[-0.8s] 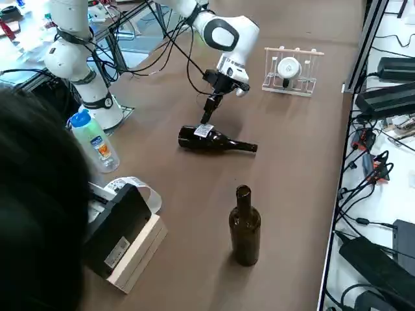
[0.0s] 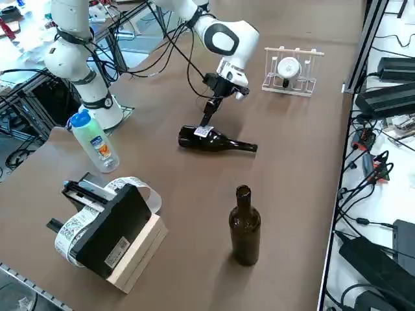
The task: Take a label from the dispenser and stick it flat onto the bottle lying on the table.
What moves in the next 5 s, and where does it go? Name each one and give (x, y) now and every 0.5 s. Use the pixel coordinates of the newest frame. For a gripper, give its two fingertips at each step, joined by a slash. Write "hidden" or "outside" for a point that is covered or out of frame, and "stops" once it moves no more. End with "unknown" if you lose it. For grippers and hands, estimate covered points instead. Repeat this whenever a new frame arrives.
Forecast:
gripper: (203, 125)/(204, 124) (203, 126)/(205, 125) (203, 127)/(205, 126) (204, 128)/(205, 127) (204, 129)/(205, 128) (210, 121)/(211, 120) (214, 111)/(215, 110) (213, 111)/(215, 110) (215, 106)/(218, 104) (216, 87)/(225, 82) (210, 74)/(219, 64)

